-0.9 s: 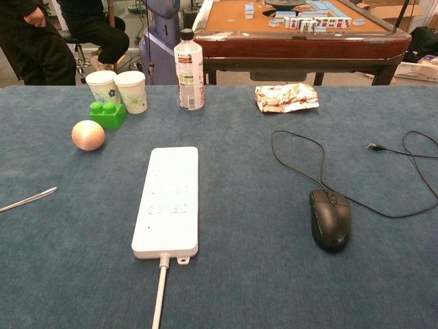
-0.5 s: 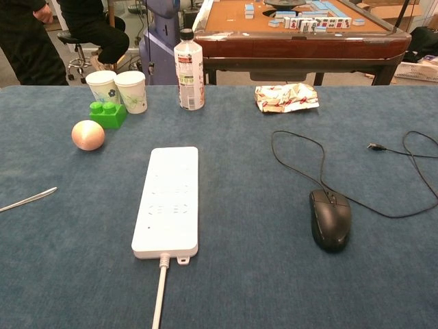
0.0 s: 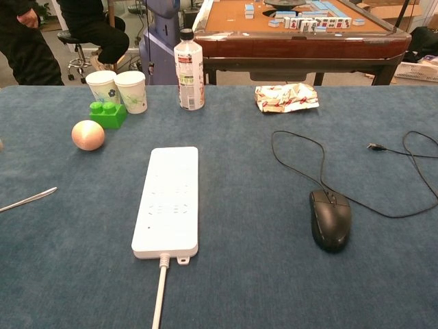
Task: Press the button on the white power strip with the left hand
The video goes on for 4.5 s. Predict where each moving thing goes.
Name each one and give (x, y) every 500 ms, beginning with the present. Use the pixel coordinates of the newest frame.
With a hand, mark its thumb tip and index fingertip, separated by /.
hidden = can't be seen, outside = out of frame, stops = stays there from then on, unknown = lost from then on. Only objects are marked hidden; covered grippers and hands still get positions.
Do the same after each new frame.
white five-fingered robot hand: (0, 175)/(2, 148) (55, 206)/(98, 205) (99, 217)/(141, 214) (116, 224)/(157, 218) (125, 229)/(164, 224) (126, 234)/(165, 229) (124, 234)/(163, 229) (121, 228)/(159, 222) (79, 195)/(121, 186) (5, 156)/(46, 146)

